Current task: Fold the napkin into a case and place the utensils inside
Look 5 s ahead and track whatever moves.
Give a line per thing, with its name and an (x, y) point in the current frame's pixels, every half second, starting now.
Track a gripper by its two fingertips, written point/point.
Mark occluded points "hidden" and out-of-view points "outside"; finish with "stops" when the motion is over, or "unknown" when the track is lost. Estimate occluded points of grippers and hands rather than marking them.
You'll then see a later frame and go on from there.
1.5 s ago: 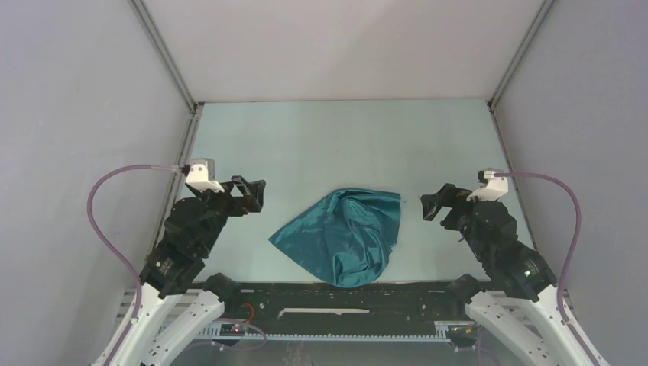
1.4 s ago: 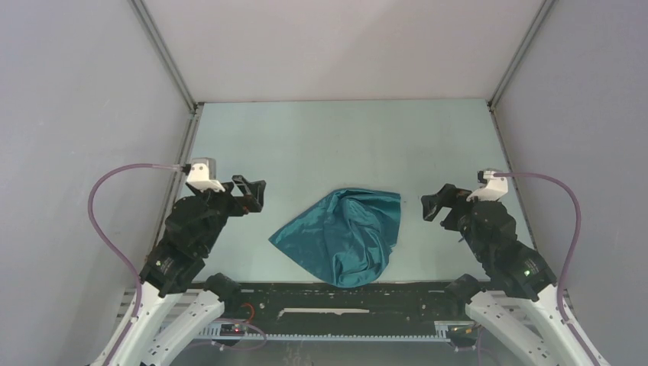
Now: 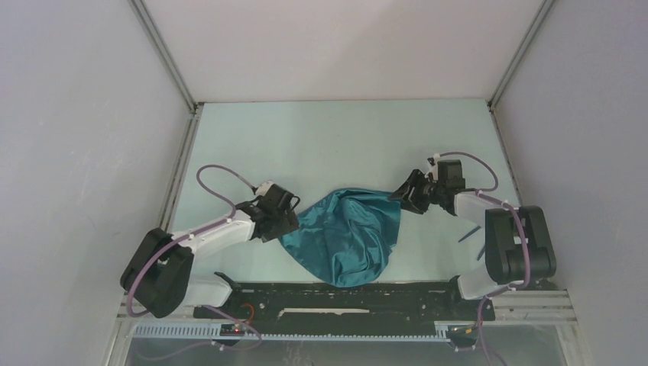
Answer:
teal satin napkin: (343, 234) (337, 203) (332, 173) (338, 173) (339, 192) stops
robot's left gripper: (277, 235)/(295, 227) (276, 203)/(276, 203) (229, 138)/(229, 138) (257, 88)/(257, 88) (263, 134)/(282, 135) (247, 184)/(272, 178) (250, 235)/(269, 224) (255, 166)/(271, 150) (268, 142)/(282, 130) (293, 135)/(300, 129) (264, 117)/(280, 106)
robot's right gripper: (389, 197)/(398, 204) (395, 173)/(395, 173) (427, 153)/(427, 153) (417, 114)/(417, 114) (404, 149)/(418, 157) (401, 189)/(419, 198) (405, 229)/(424, 238) (394, 151)/(409, 161) (388, 145)/(399, 154) stops

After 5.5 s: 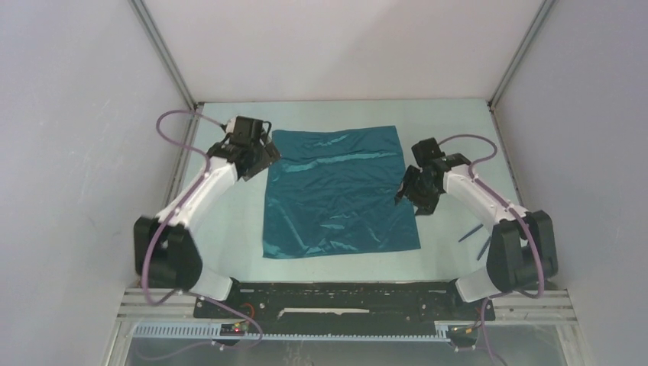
teal satin napkin: (339, 193) (339, 193) (339, 193) (339, 193) (339, 193) (339, 193) (339, 193) (339, 193) (339, 193) (338, 189) (332, 178)
robot's left gripper: (256, 171)/(275, 158) (250, 235)/(266, 223) (253, 237)/(268, 226) (255, 242)/(270, 230) (259, 262)/(272, 249) (260, 266)/(271, 252) (263, 261)/(276, 245) (265, 264)/(275, 251) (271, 259)/(274, 255) (268, 245)/(268, 245) (259, 180)/(259, 180)
robot's right gripper: (398, 204)/(416, 214) (408, 237)/(422, 245) (409, 242)/(422, 250) (413, 244)/(416, 245) (414, 244)/(414, 244) (414, 239)/(414, 239) (414, 239)/(414, 239) (414, 240)/(414, 240) (414, 240)/(414, 240) (408, 230)/(408, 230) (408, 186)/(408, 186)

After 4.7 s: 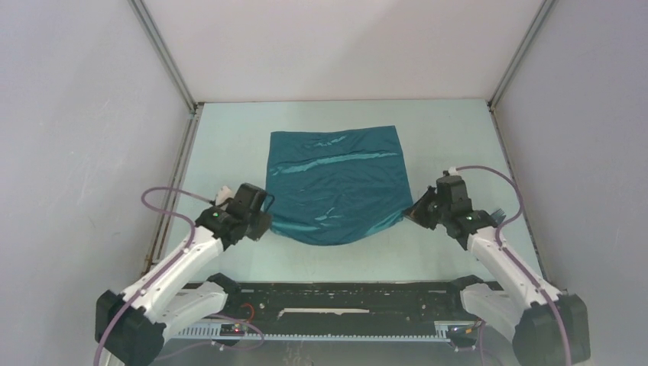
teal satin napkin: (337, 185) (328, 171) (328, 192) (338, 189) (346, 187) (346, 195) (346, 203) stops
robot's left gripper: (268, 224)/(268, 224) (240, 150)/(240, 150) (227, 116)/(227, 116) (266, 128)/(266, 128) (282, 137)/(282, 137) (278, 167)/(278, 167) (279, 220)/(279, 220) (279, 225)/(279, 225) (276, 233)/(276, 233) stops
robot's right gripper: (404, 214)/(404, 214) (424, 163)/(424, 163) (447, 138)/(447, 138) (414, 136)/(414, 136) (401, 131)/(401, 131) (405, 161)/(405, 161) (410, 211)/(410, 211) (412, 214)/(412, 214) stops

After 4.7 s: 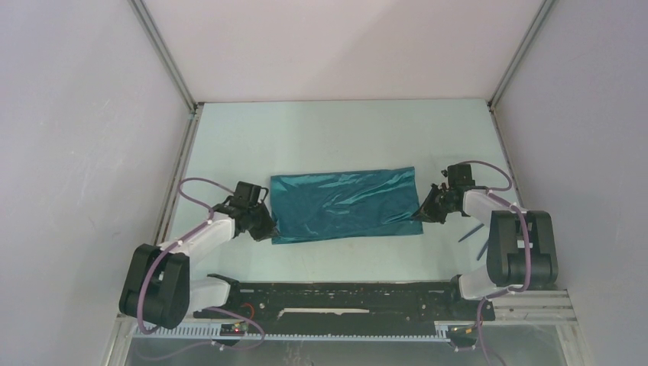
robot's left gripper: (278, 233)/(278, 233) (277, 233)/(277, 232) (265, 228)/(281, 216) (277, 238)/(294, 226) (275, 224)/(294, 212) (287, 183)/(301, 169) (277, 180)/(290, 163) (277, 176)/(292, 161) (268, 213)/(285, 204) (270, 232)/(283, 226) (264, 238)/(279, 230)
robot's right gripper: (413, 217)/(413, 217) (412, 218)/(412, 218) (410, 210)/(425, 217) (401, 213)/(416, 222) (401, 213)/(418, 222) (393, 158)/(405, 168) (398, 154)/(410, 165) (405, 162)/(416, 170) (411, 182)/(423, 190) (417, 222)/(424, 226) (420, 223)/(429, 228)

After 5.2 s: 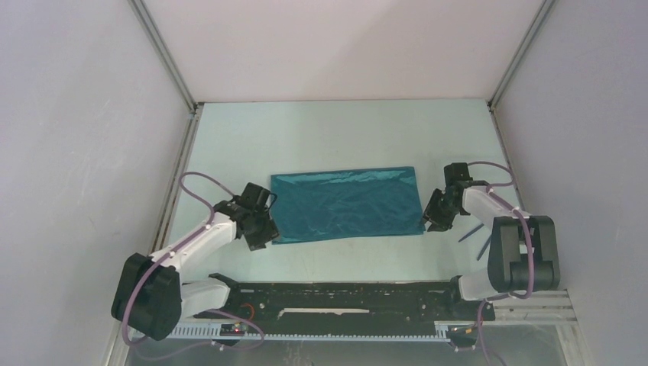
robot's left gripper: (265, 245)/(277, 239) (271, 240)/(275, 238) (272, 239)/(275, 237) (269, 242)/(275, 239) (271, 239)/(272, 239) stops

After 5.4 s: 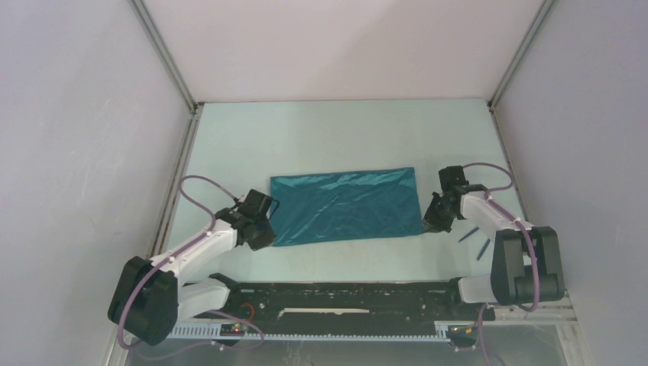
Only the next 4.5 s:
robot's left gripper: (271, 243)/(271, 243) (264, 232)/(282, 223) (283, 191)/(299, 177) (276, 184)/(292, 169) (284, 177)/(299, 161) (277, 179)/(292, 162) (278, 164)/(295, 150) (278, 195)/(297, 185) (279, 200)/(297, 191) (278, 200)/(297, 191)
robot's right gripper: (423, 231)/(423, 231) (413, 207)/(430, 215) (376, 157)/(387, 170) (387, 152)/(395, 167) (387, 148)/(395, 162) (395, 150)/(404, 166) (414, 170)/(434, 182) (404, 198)/(426, 203) (404, 204)/(424, 207) (407, 205)/(413, 206)

